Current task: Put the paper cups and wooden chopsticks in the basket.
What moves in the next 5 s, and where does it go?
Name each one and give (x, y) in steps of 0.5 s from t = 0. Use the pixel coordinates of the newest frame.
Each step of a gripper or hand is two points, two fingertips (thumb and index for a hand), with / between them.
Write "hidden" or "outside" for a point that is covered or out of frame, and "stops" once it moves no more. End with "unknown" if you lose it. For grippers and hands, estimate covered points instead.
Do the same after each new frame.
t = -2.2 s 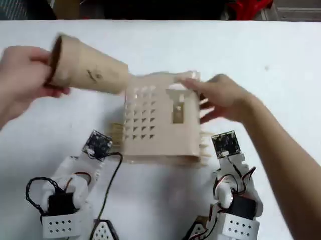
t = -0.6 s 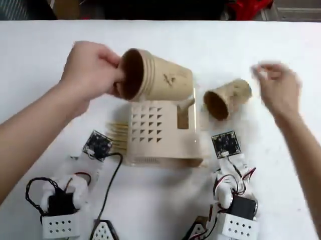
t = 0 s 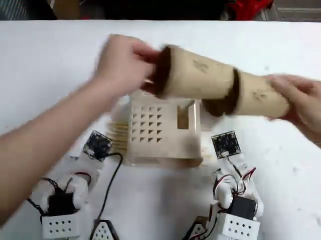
brown paper cup: (257, 95) (271, 134) (272, 139) stops
brown paper cup: (199, 76) (105, 74) (84, 96) (93, 101) (83, 98) (76, 100) (77, 102) stops
brown paper cup: (194, 75) (101, 74) (80, 98) (88, 102) (48, 106) (44, 125) (72, 134) (82, 134) stops
brown paper cup: (190, 74) (97, 74) (77, 100) (85, 103) (44, 108) (40, 126) (48, 140) (26, 128) (16, 119) (18, 121) (18, 121)
hand on the left: (157, 70)/(161, 55) (76, 78)/(73, 63) (61, 104)/(56, 93) (68, 107)/(63, 97) (28, 122)/(24, 110) (24, 142)/(19, 128) (28, 151)/(24, 137) (12, 148)/(14, 136) outside outside outside
hand on the right: (269, 79)/(266, 76) (286, 96)/(293, 91) (307, 166)/(306, 160) (309, 166)/(306, 161) (310, 166)/(307, 161) (310, 166)/(307, 161) (310, 166)/(307, 161) (315, 179)/(315, 172) outside outside outside

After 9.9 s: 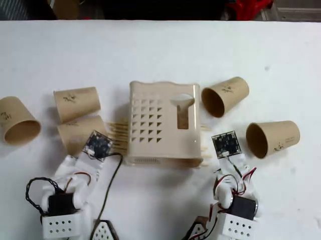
right gripper: (222, 156)/(227, 155) (222, 156)/(227, 155) (222, 156)/(227, 155) (222, 156)/(227, 155) (221, 156)/(226, 155) (218, 156)/(223, 154) (217, 152)/(223, 150) (214, 132)/(226, 128) (191, 99)/(212, 92) (183, 100)/(207, 92) (189, 94)/(209, 88)

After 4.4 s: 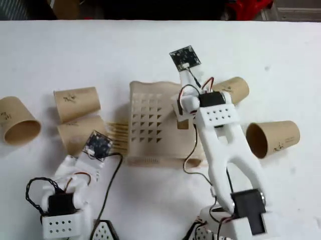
beige plastic basket: (164, 124) (166, 121) (168, 118) (170, 118) (171, 123) (171, 111) (167, 91) (161, 68) (156, 66) (153, 72) (155, 82)
left gripper: (95, 151)/(99, 154) (95, 151)/(99, 154) (95, 151)/(99, 154) (95, 150)/(99, 153) (94, 148)/(99, 151) (79, 127)/(93, 133) (87, 108)/(117, 121) (115, 96)/(150, 118) (115, 88)/(144, 100) (113, 86)/(141, 96) (113, 85)/(141, 94)
right gripper: (182, 101)/(207, 93) (188, 95)/(209, 89) (195, 89)/(211, 85) (200, 88)/(214, 84) (205, 92)/(219, 86) (207, 79)/(220, 71) (204, 57)/(215, 49) (193, 40)/(203, 34) (186, 39)/(196, 35) (183, 57)/(195, 54) (180, 77)/(193, 74)

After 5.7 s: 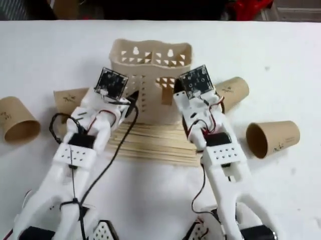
beige plastic basket: (150, 83) (150, 79) (151, 81) (153, 83) (157, 85) (164, 84) (162, 85) (158, 86) (153, 88) (154, 91) (161, 107)
left gripper: (112, 83)/(138, 91) (113, 88)/(138, 95) (108, 78)/(133, 82) (103, 68)/(128, 69) (103, 65)/(128, 66) (120, 68)/(133, 70) (122, 63)/(132, 65) (121, 56)/(130, 58) (119, 50)/(128, 51) (115, 46)/(123, 47) (98, 54)/(107, 55)
right gripper: (178, 79)/(190, 76) (178, 80)/(190, 77) (178, 85)/(196, 77) (178, 90)/(203, 78) (181, 95)/(209, 79) (184, 93)/(203, 80) (182, 92)/(202, 78) (177, 91)/(202, 76) (173, 91)/(200, 76) (172, 96)/(192, 88) (181, 106)/(198, 102)

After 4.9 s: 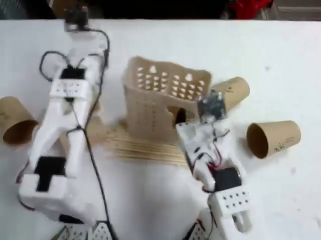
beige plastic basket: (166, 101) (149, 123) (155, 107) (158, 73) (161, 78) (170, 84) (172, 84) (172, 84) (167, 84) (162, 81) (161, 77)
wooden chopstick: (159, 162) (163, 173) (176, 199) stops
left gripper: (96, 54)/(105, 55) (101, 49)/(113, 49) (89, 39)/(109, 36) (88, 41)/(109, 41) (92, 43)/(113, 45) (106, 49)/(127, 53) (120, 57)/(140, 62) (132, 57)/(145, 61) (133, 54)/(142, 57) (130, 51)/(139, 53) (127, 50)/(136, 51)
right gripper: (182, 108)/(200, 102) (182, 100)/(196, 101) (188, 86)/(201, 85) (186, 55)/(196, 48) (189, 65)/(200, 62) (195, 81)/(206, 78) (196, 80)/(207, 78) (196, 86)/(210, 83) (189, 90)/(213, 80) (183, 89)/(217, 79) (181, 89)/(223, 82)

